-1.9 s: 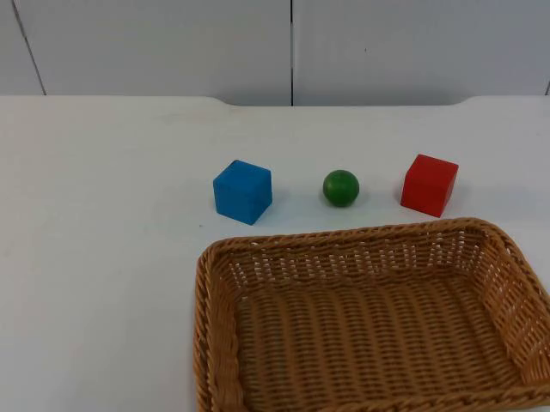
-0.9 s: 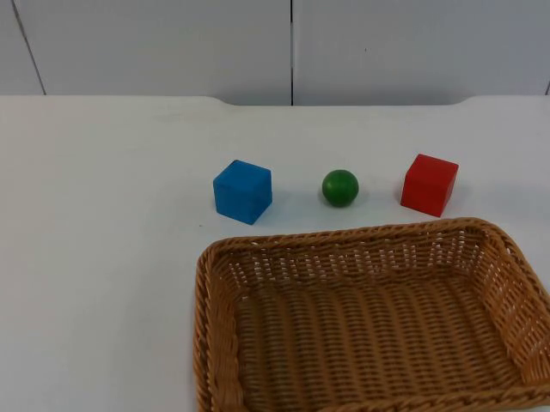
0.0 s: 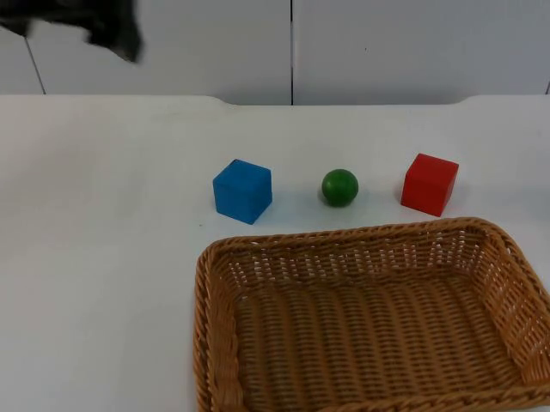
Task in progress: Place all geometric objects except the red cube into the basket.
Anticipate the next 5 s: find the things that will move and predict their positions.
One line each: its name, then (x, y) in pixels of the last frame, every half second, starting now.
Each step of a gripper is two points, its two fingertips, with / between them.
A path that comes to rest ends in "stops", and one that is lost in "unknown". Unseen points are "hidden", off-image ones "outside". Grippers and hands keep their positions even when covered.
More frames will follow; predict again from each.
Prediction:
blue cube: (242, 191) (242, 191) (241, 153) (239, 115) (237, 77) (272, 198) (325, 318) stops
left gripper: (132, 59)/(23, 35) (272, 122)/(189, 94) (266, 112)/(195, 87) (260, 102)/(200, 80) (254, 93)/(205, 74) (289, 215)/(242, 186) (357, 362)/(301, 330) outside outside outside outside

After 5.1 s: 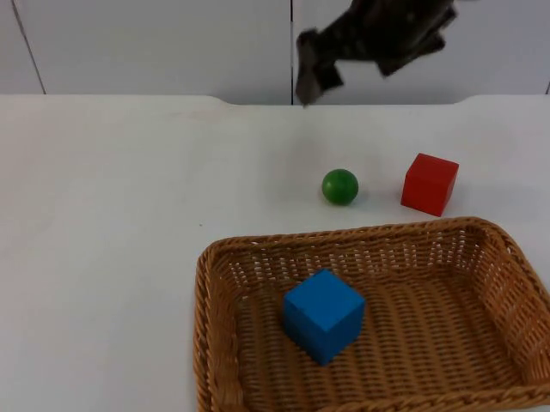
green ball: (340, 188) (340, 188) (340, 188) (340, 188) (340, 188) hidden hidden hidden (438, 284) (422, 288) (370, 298)
right gripper: (305, 104)/(386, 75) (305, 137)/(381, 107) (304, 169)/(377, 140) (307, 198)/(371, 170) (320, 207)/(363, 188) (345, 210)/(388, 190) (371, 213)/(414, 193) (392, 235)/(435, 214) (408, 286)/(452, 263) (405, 300)/(463, 271) (386, 285)/(471, 239)

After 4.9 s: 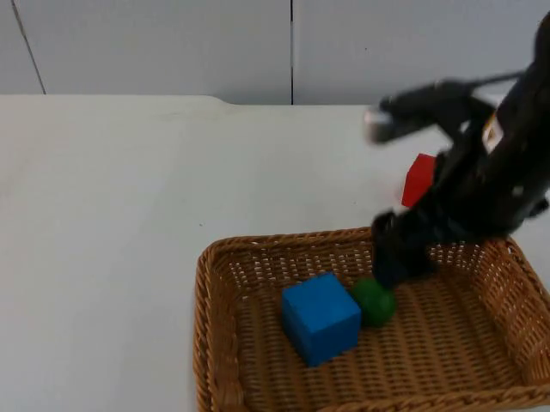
green ball: (372, 301) (363, 284) stops

